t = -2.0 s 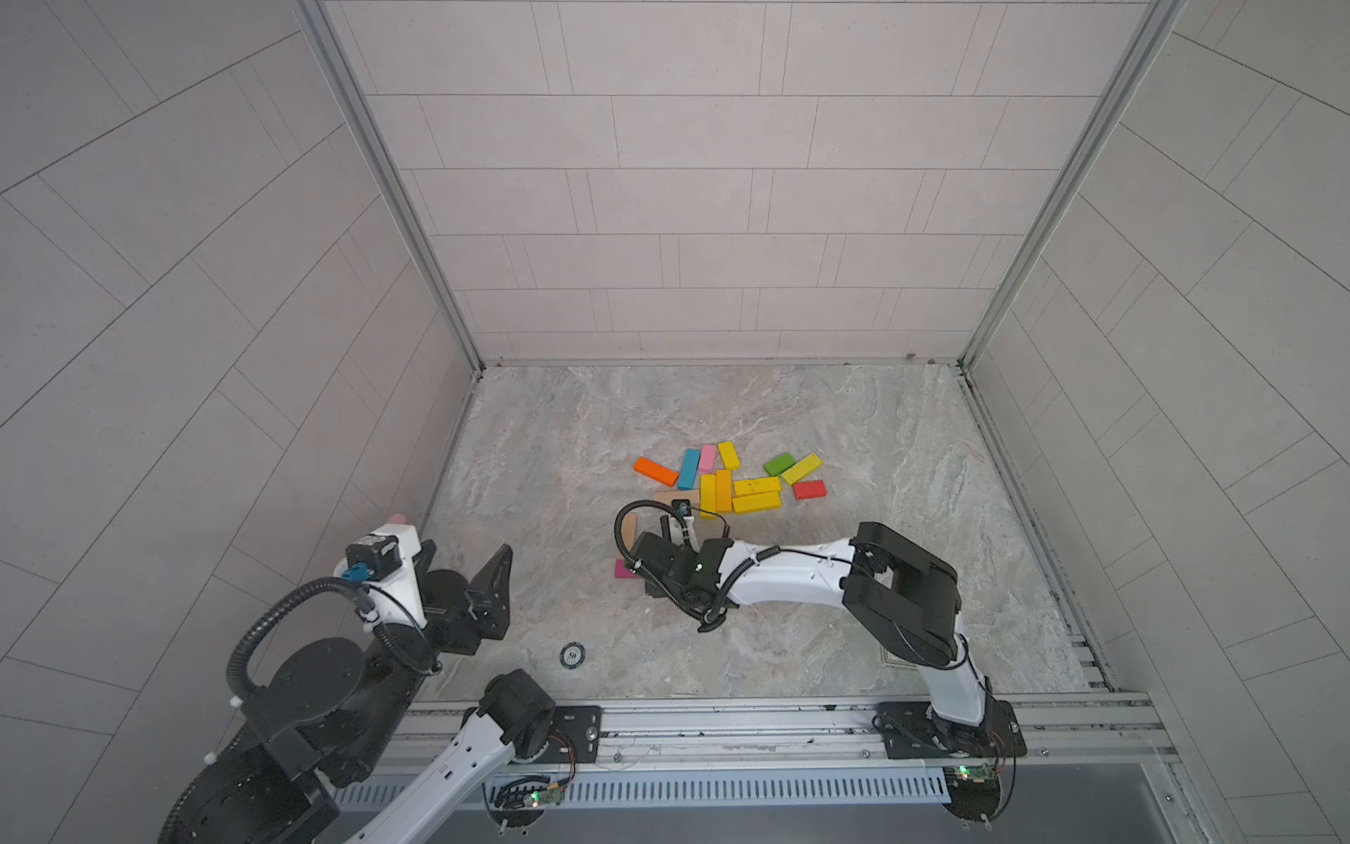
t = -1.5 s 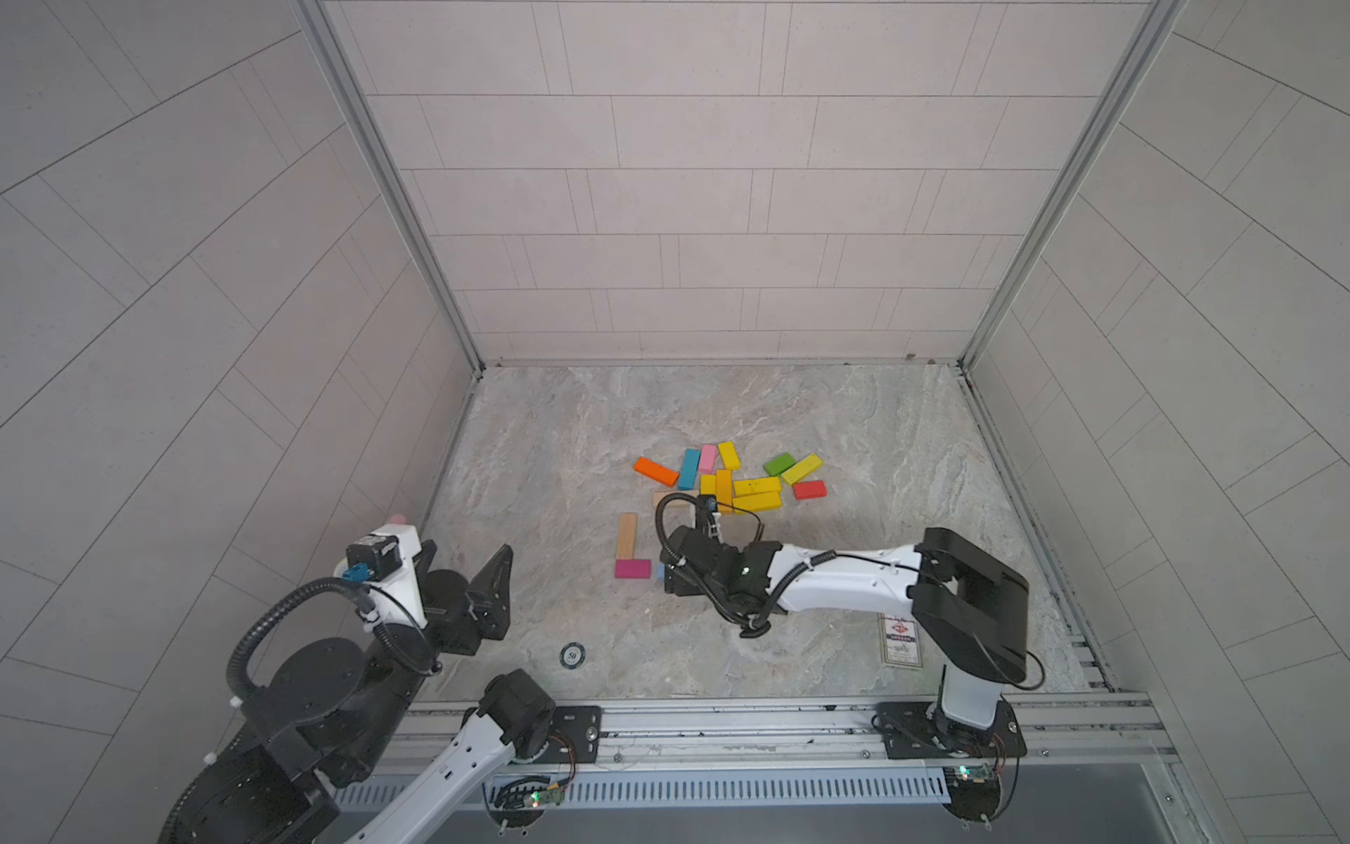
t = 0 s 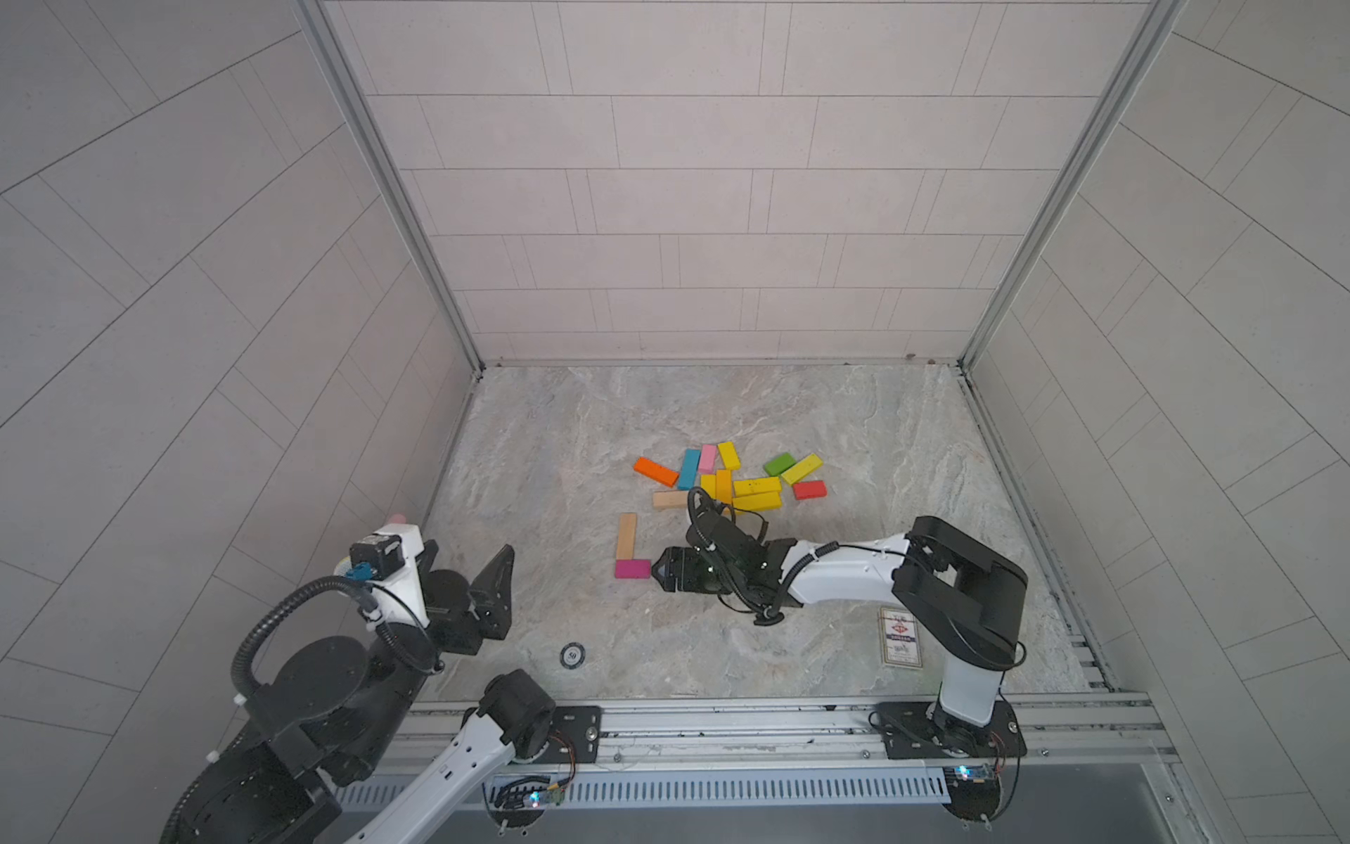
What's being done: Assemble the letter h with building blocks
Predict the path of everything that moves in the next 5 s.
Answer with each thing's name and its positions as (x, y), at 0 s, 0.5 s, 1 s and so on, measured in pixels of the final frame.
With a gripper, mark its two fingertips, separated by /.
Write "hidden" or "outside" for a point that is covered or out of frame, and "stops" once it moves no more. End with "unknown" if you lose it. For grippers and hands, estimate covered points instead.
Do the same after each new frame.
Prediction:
left gripper: (432, 542)/(510, 546) (435, 540)/(513, 544) (437, 540)/(515, 544) (440, 540)/(517, 544) (526, 532)/(586, 531) (615, 524)/(659, 523) (652, 506)/(690, 502) (649, 488)/(684, 490) (648, 468)/(677, 475) (652, 466)/(675, 471) (637, 509)/(662, 511)
right gripper: (660, 584)/(660, 559) (656, 582)/(656, 557) (656, 582)/(656, 557) (654, 582)/(654, 555) (713, 558)/(710, 528) (758, 564)/(754, 531) (780, 584)/(774, 551) (796, 584)/(789, 549) (806, 582)/(799, 549) stops

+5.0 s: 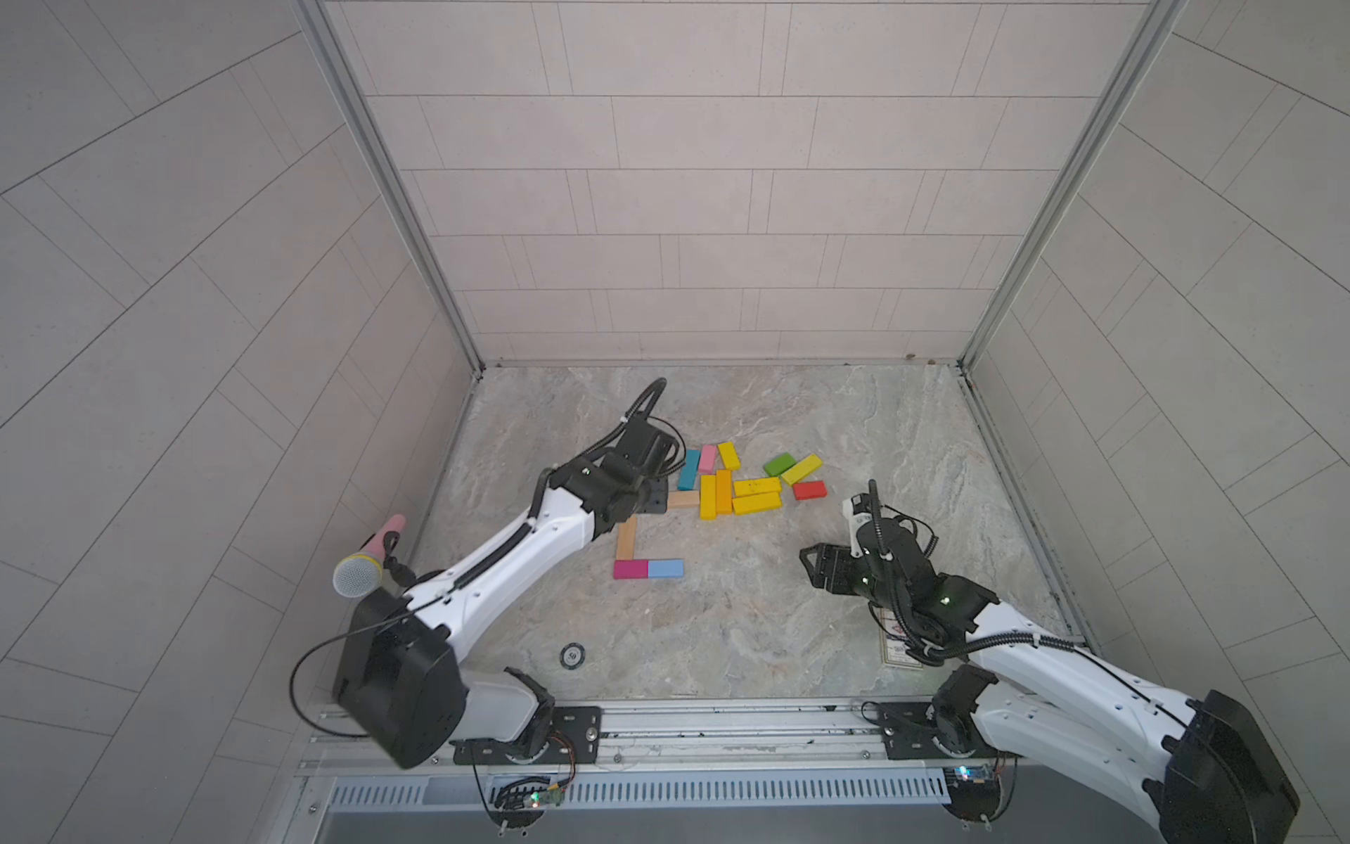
left gripper: (637, 509)/(662, 511) (608, 599)/(637, 601) (599, 632)/(628, 634) (602, 626)/(631, 628) (603, 618)/(631, 620) (605, 613)/(631, 615) (605, 610)/(632, 612) (609, 601)/(646, 605) (583, 537)/(631, 529) (564, 532)/(619, 525) (555, 540)/(615, 537)
right gripper: (812, 584)/(806, 551) (809, 584)/(801, 551) (810, 583)/(801, 549) (814, 580)/(804, 546) (816, 578)/(806, 544) (816, 578)/(806, 544) (816, 578)/(806, 544) (815, 578)/(806, 544) (801, 534)/(796, 506) (808, 497)/(793, 472) (816, 477)/(792, 454)

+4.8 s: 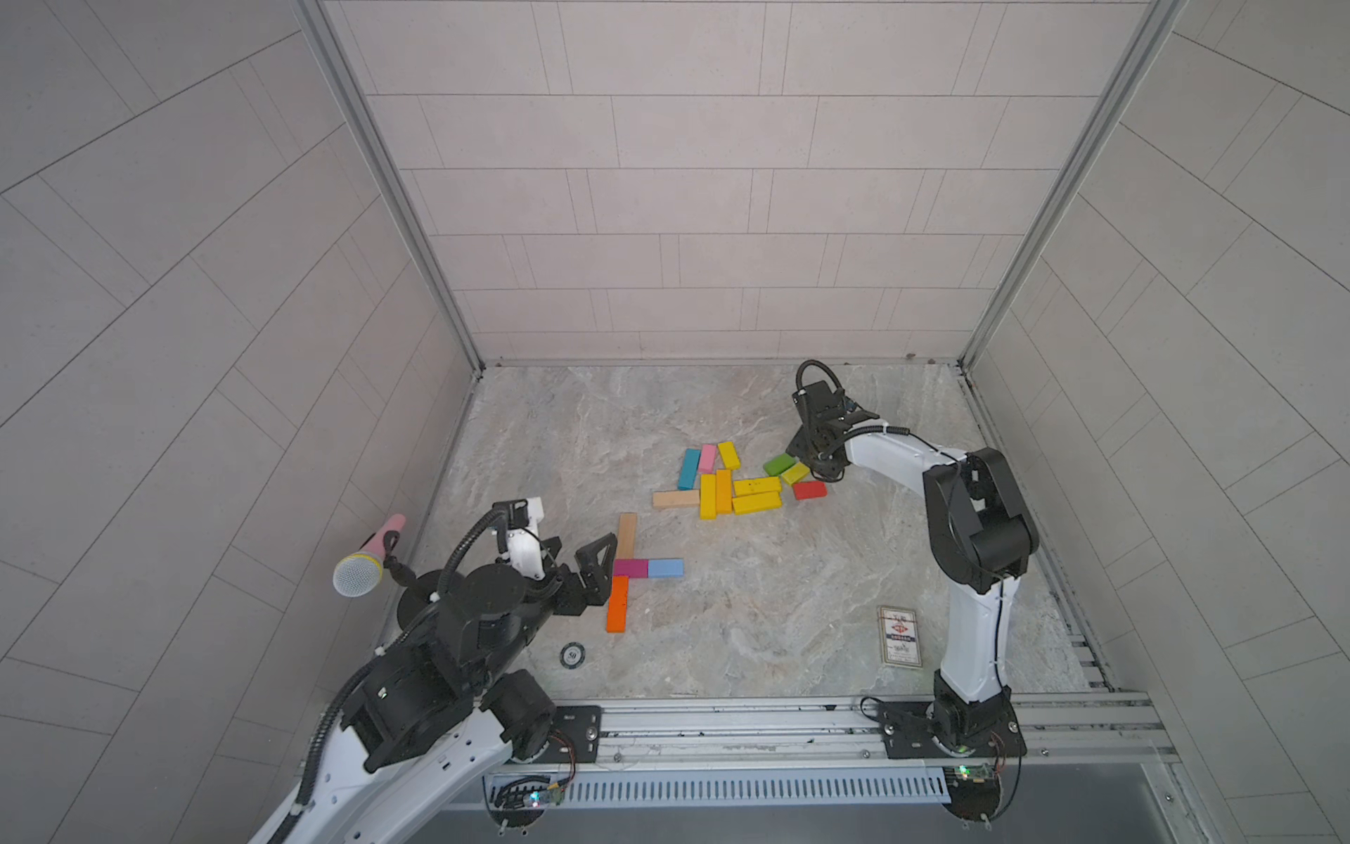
long yellow block: (802, 468) (802, 468) (804, 470) (808, 473) (791, 477) (739, 549) (688, 620) (679, 623) (679, 620) stops
left gripper: (555, 540)/(614, 536) (557, 540)/(616, 538) (556, 540)/(615, 537) (555, 540)/(614, 536) (553, 542)/(612, 538) (522, 548)/(581, 543) (492, 553)/(551, 549) (473, 558)/(535, 553) stops
right gripper: (816, 477)/(793, 454) (816, 477)/(791, 454) (818, 473)/(794, 457) (821, 468)/(797, 462) (802, 473)/(776, 468) (751, 543)/(724, 540) (700, 614)/(671, 612) (693, 619)/(664, 617) (693, 616)/(664, 614) stops

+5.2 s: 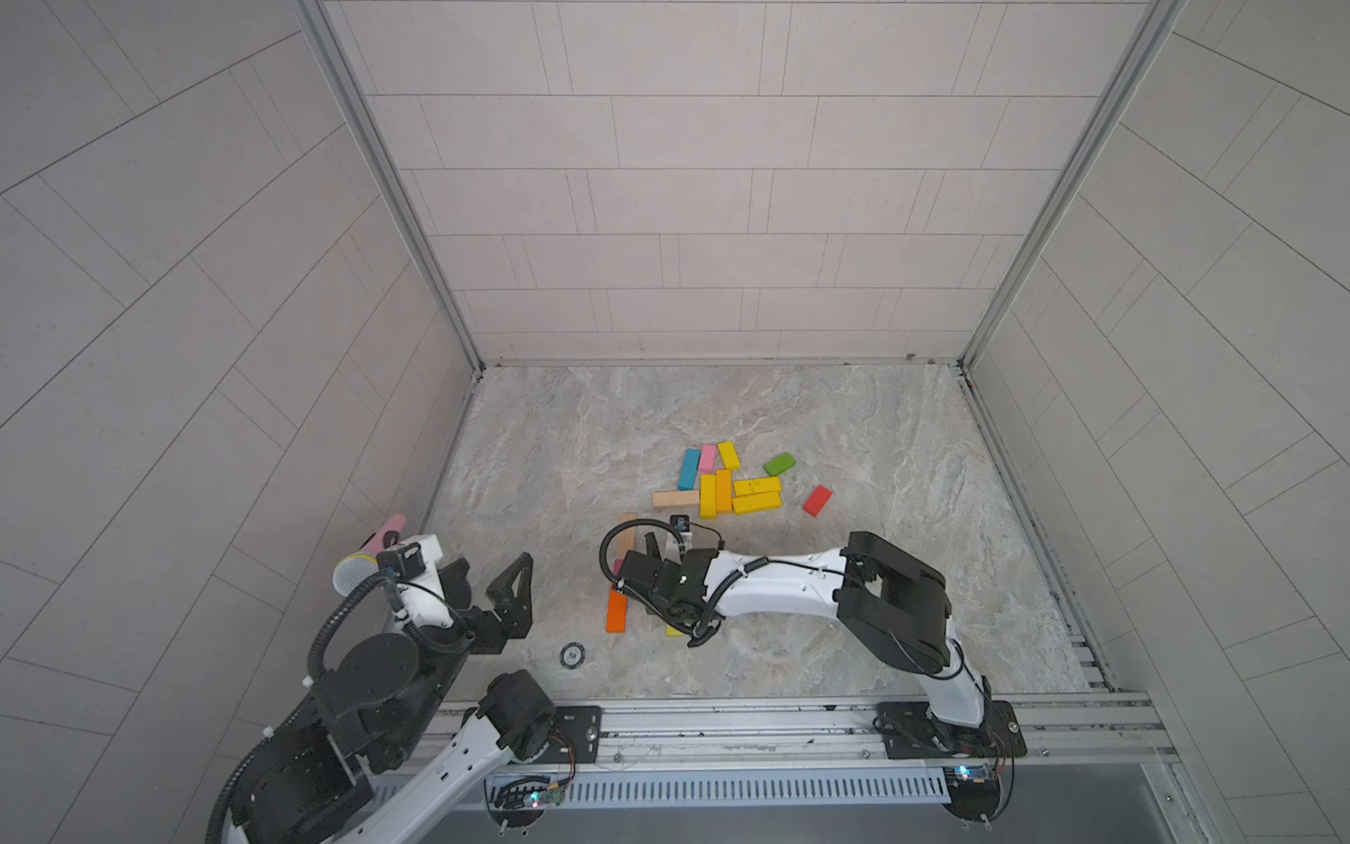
left gripper: (464, 559)/(529, 553) (457, 563)/(522, 556) (449, 568)/(515, 559) (448, 569)/(512, 560) (447, 570)/(510, 561) (447, 570)/(510, 561) (447, 570)/(510, 561) (458, 561)/(525, 555) (635, 530)/(675, 530) (671, 499)/(707, 501) (683, 486)/(716, 488)
right gripper: (690, 608)/(658, 606) (670, 646)/(649, 629) (650, 684)/(639, 652) (647, 684)/(636, 653) (645, 679)/(635, 650) (645, 670)/(635, 640) (641, 665)/(633, 635) (664, 646)/(650, 614) (802, 582)/(791, 544) (818, 602)/(805, 564) (825, 610)/(811, 571)

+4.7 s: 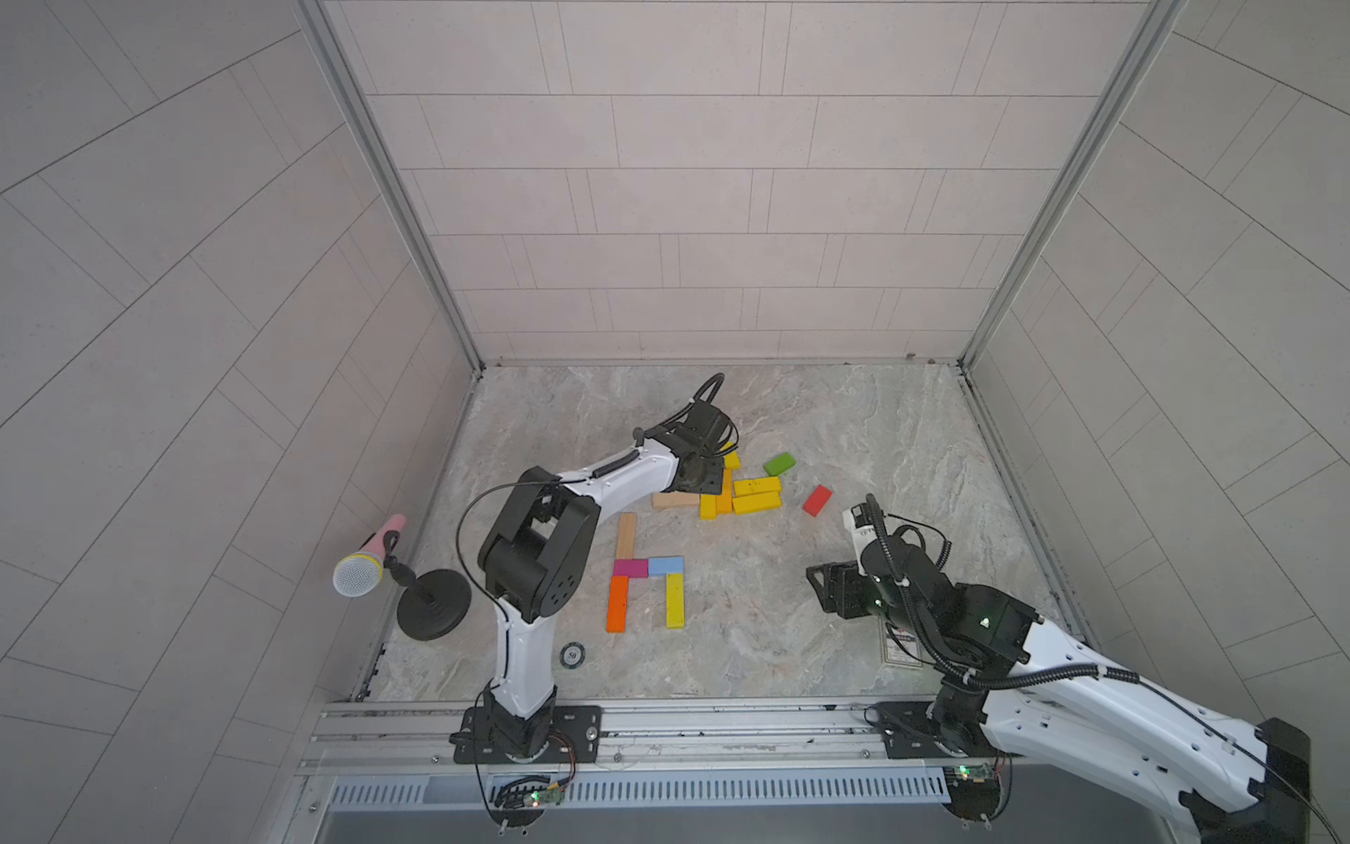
left gripper: (686, 487)/(719, 490) (681, 485)/(714, 487) (677, 482)/(709, 485) (673, 479)/(705, 483) (675, 475)/(702, 479) (680, 476)/(703, 482) (691, 525)/(717, 528) (698, 566)/(723, 568) (698, 538)/(723, 540) stops

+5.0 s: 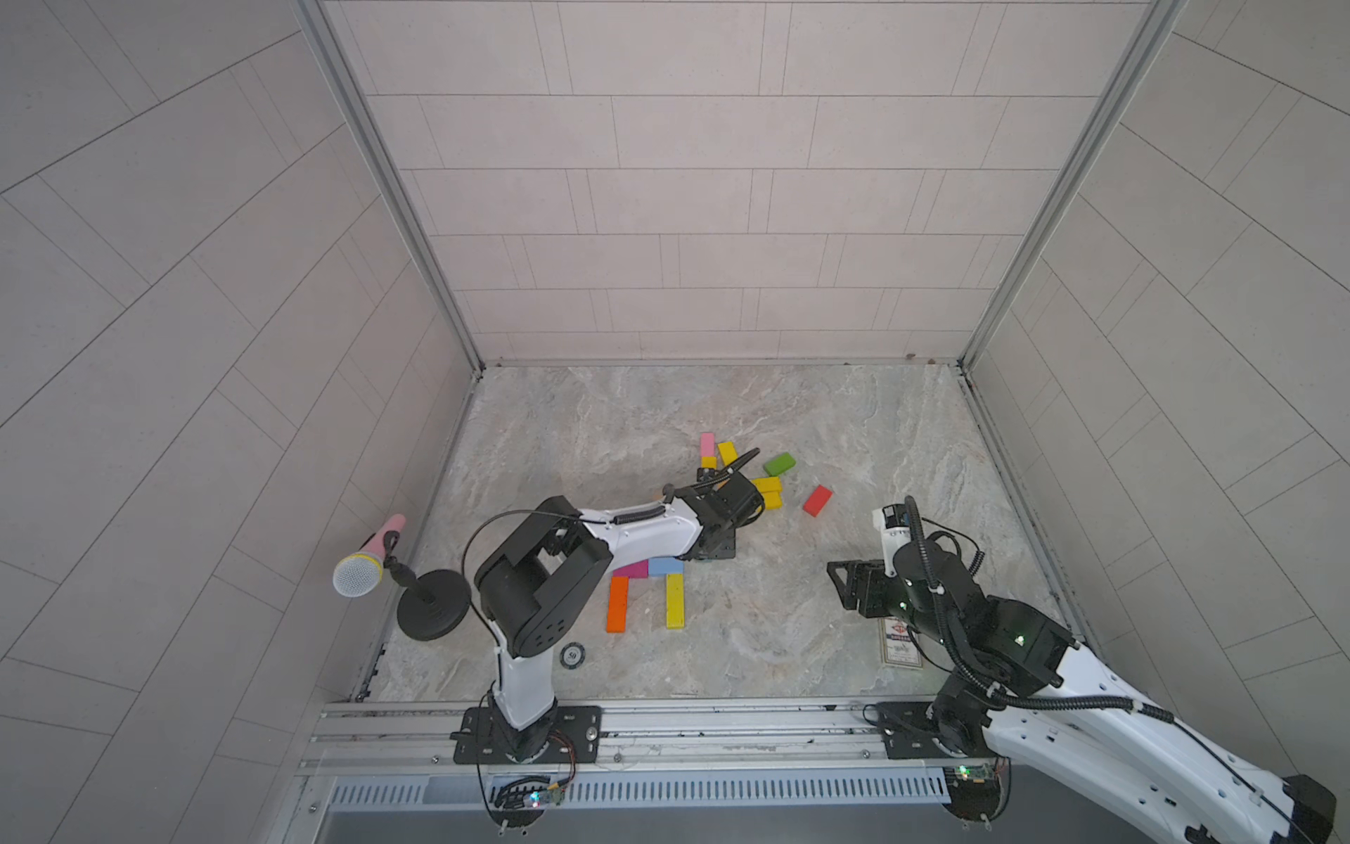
left gripper: (696, 544)/(721, 546) (695, 544)/(724, 546) (694, 544)/(726, 546) (702, 525)/(740, 527) (656, 521)/(696, 515) (616, 546)/(662, 542) (607, 557)/(655, 555) stops
right gripper: (846, 606)/(831, 565) (846, 607)/(831, 567) (846, 608)/(831, 568) (842, 608)/(829, 568) (816, 540)/(816, 509) (793, 477)/(795, 449) (798, 494)/(801, 465) (793, 515)/(791, 484) (801, 519)/(789, 491) stops

